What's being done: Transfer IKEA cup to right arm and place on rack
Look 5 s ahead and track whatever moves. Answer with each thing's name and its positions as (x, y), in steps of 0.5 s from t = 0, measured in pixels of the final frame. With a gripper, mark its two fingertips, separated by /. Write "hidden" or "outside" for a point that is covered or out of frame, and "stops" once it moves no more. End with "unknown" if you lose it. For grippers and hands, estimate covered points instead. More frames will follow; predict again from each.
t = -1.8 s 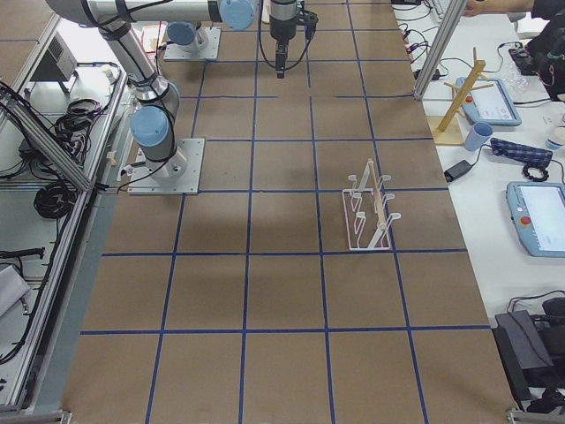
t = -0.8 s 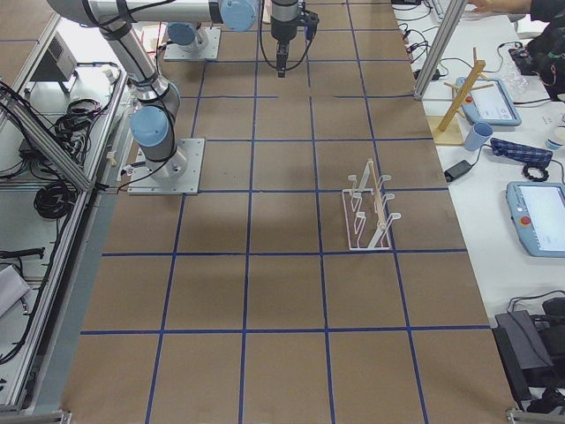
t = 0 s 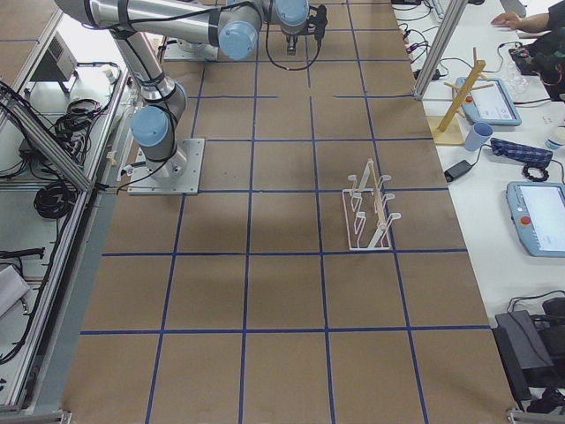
robot's left gripper: outside outside outside outside/(279, 4) outside/(276, 5) outside/(275, 6) outside/(275, 7) (278, 2)/(276, 8) (276, 8)/(275, 11) (276, 9)/(276, 9) (279, 5)/(279, 5)
robot's right gripper: (294, 19)/(292, 47) outside/(294, 23) outside/(295, 11) outside/(288, 17) outside/(288, 9) stops

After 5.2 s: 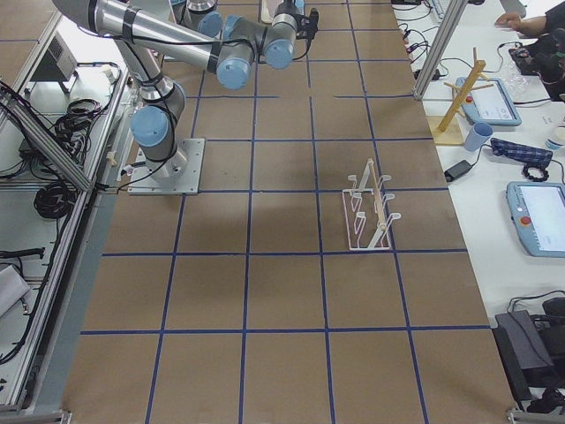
robot's left gripper: (277, 6)/(277, 6) (276, 9)/(276, 9) (281, 0)/outside outside outside outside outside outside outside outside outside
robot's right gripper: outside/(290, 8) outside/(290, 8) outside/(291, 10) outside/(293, 13) outside/(293, 12) outside/(292, 8) outside/(287, 7) outside/(280, 3) outside stops

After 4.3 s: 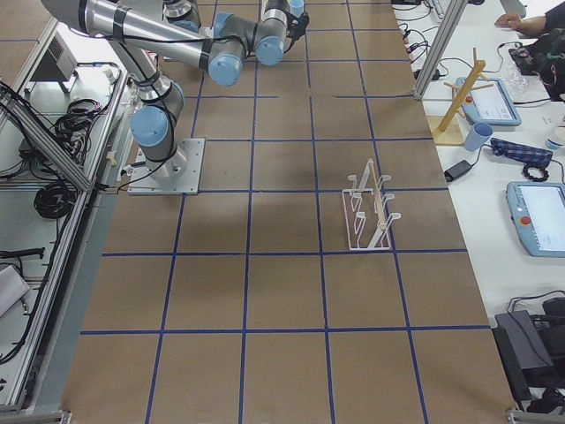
pale pink cup: hidden hidden hidden hidden hidden hidden hidden hidden (308, 115) (328, 141) (338, 152)
robot's right gripper: outside outside outside outside outside (295, 6)/(288, 24) (297, 43)/(291, 62) (295, 78)/(293, 94) (310, 102)/(313, 115) (330, 128)/(336, 142) (342, 141)/(349, 154)

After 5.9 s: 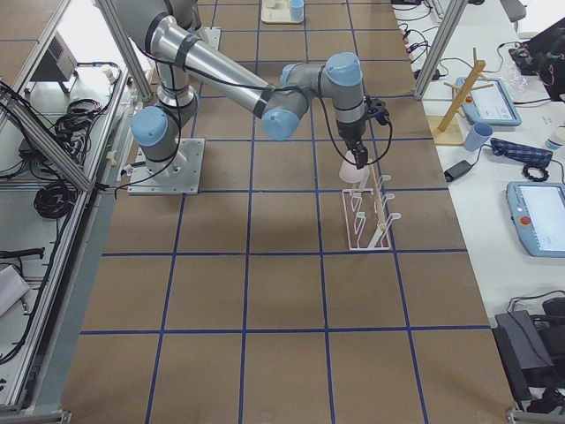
pale pink cup: (353, 168) (354, 172) (354, 177) (352, 181) (351, 184) stops
robot's right gripper: (353, 155)/(361, 168) (355, 157)/(363, 171) (354, 165)/(362, 179) (353, 170)/(360, 184) (352, 173)/(359, 188) (350, 169)/(359, 189) (336, 146)/(344, 167) (305, 98)/(306, 120) (289, 69)/(289, 88) (283, 59)/(282, 77) (282, 58)/(281, 76)

